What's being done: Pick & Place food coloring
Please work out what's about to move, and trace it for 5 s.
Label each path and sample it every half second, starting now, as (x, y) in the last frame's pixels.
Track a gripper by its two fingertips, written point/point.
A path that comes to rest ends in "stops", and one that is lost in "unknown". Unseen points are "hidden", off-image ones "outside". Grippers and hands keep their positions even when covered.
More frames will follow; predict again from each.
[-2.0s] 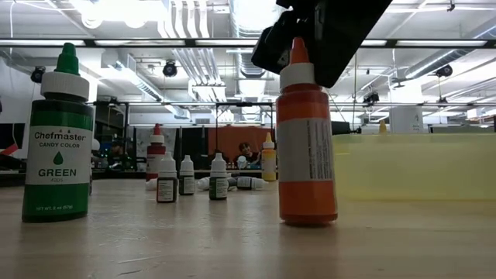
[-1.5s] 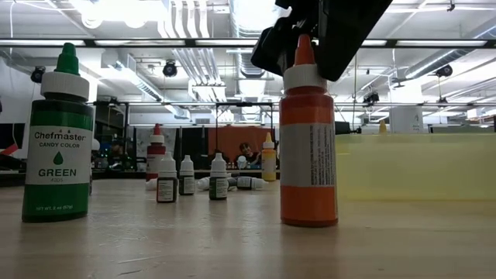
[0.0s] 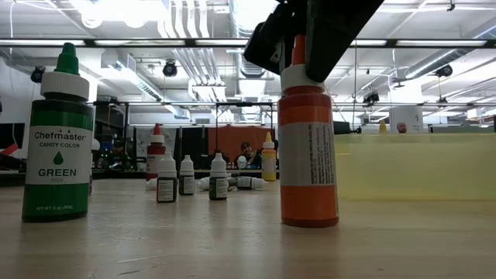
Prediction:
orange food coloring bottle: (307, 143) (297, 86) (291, 41) (319, 81) (341, 138) (342, 149) (350, 148) (354, 151) (354, 157) stops
robot's right gripper: (311, 82)/(296, 95) (311, 26)/(301, 41) (292, 10)/(290, 18) (319, 61)/(319, 65) (338, 111)/(338, 113) (339, 126)/(339, 127) (348, 121)/(350, 123) (349, 126)/(351, 128) (348, 136)/(350, 137) (349, 137)/(353, 139) (344, 131)/(349, 134)

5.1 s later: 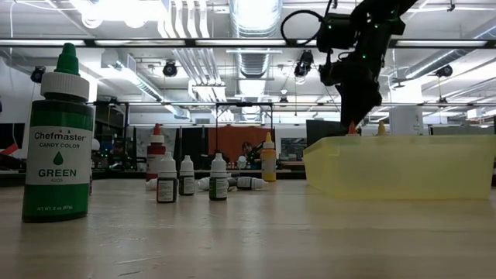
robot's right gripper: (343, 126)/(348, 130) (317, 88)/(322, 93) (301, 69)/(306, 75) (298, 68)/(304, 75) (293, 65)/(299, 72) (271, 78)/(277, 84) (267, 103)/(274, 109) (264, 125)/(272, 131) (265, 141)/(273, 145) (266, 144)/(274, 147) (267, 145)/(273, 147)

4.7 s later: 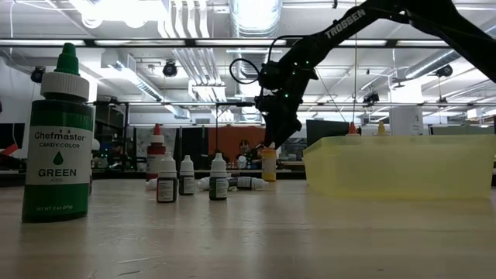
yellow food coloring bottle: (268, 160) (270, 160) (271, 160) (273, 118) (285, 87) (305, 78) (319, 113) (321, 130) (323, 143) (324, 155) (322, 158)
robot's right gripper: (267, 144)/(273, 147) (269, 146)/(272, 147) (271, 146)/(273, 147) (271, 105)/(273, 107) (280, 68)/(282, 71) (306, 63)/(307, 67) (317, 96)/(318, 99) (318, 111)/(319, 114) (319, 124)/(320, 126) (321, 137)/(322, 139) (319, 140)/(320, 140)

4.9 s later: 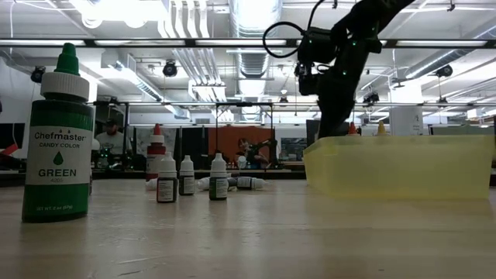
robot's left gripper: outside outside outside outside outside outside (179, 3)/(179, 3) (178, 17)/(181, 7) (169, 42)/(175, 32) (159, 72)/(165, 65) (161, 98)/(164, 96)
robot's right gripper: (320, 140)/(321, 141) (319, 139)/(321, 141) (316, 131)/(318, 134) (309, 99)/(311, 105) (312, 67)/(313, 77) (316, 36)/(317, 46) (327, 46)/(328, 56) stops

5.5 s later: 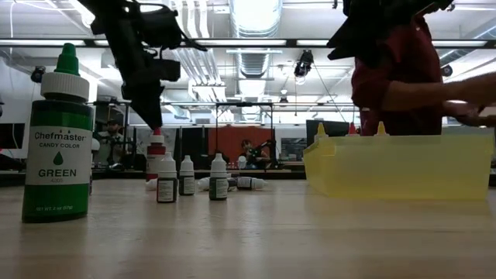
red food coloring bottle: (157, 159) (157, 159) (157, 159) (180, 129) (204, 99) (231, 81) (257, 79) (275, 74) (291, 67) (306, 60) (305, 77)
robot's left gripper: (156, 130)/(160, 129) (154, 144)/(157, 144) (156, 145)/(159, 144) (156, 141)/(158, 141) (194, 94)/(197, 90) (226, 71)/(228, 66) (252, 65)/(253, 59) (274, 51)/(275, 44) (297, 27)/(298, 18) (300, 46)/(302, 40) (295, 58)/(297, 53)
robot's right gripper: (327, 48)/(328, 57) (328, 48)/(329, 57) (328, 49)/(329, 57) (328, 49)/(329, 58) (327, 50)/(328, 59) (327, 50)/(328, 59) (342, 41)/(342, 50) (360, 22)/(361, 30) (362, 22)/(363, 31) stops

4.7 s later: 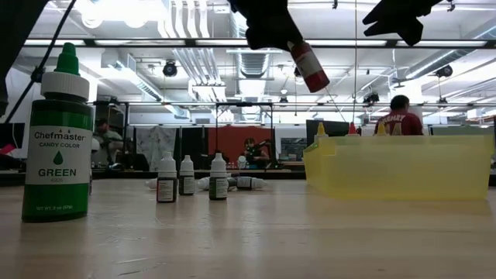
red food coloring bottle: (306, 62) (304, 88) (318, 95) (315, 124) (317, 134) (319, 143) (319, 147) (319, 147) (328, 154) (333, 157) (333, 157)
robot's left gripper: (297, 49)/(299, 43) (296, 75)/(298, 71) (312, 79)/(314, 76) (311, 104)/(312, 103) (315, 109)/(316, 109) (316, 119)/(317, 118) (316, 126)/(317, 126) (316, 126)/(317, 126) (311, 135)/(312, 135) (311, 135)/(312, 135) (310, 112)/(310, 112)

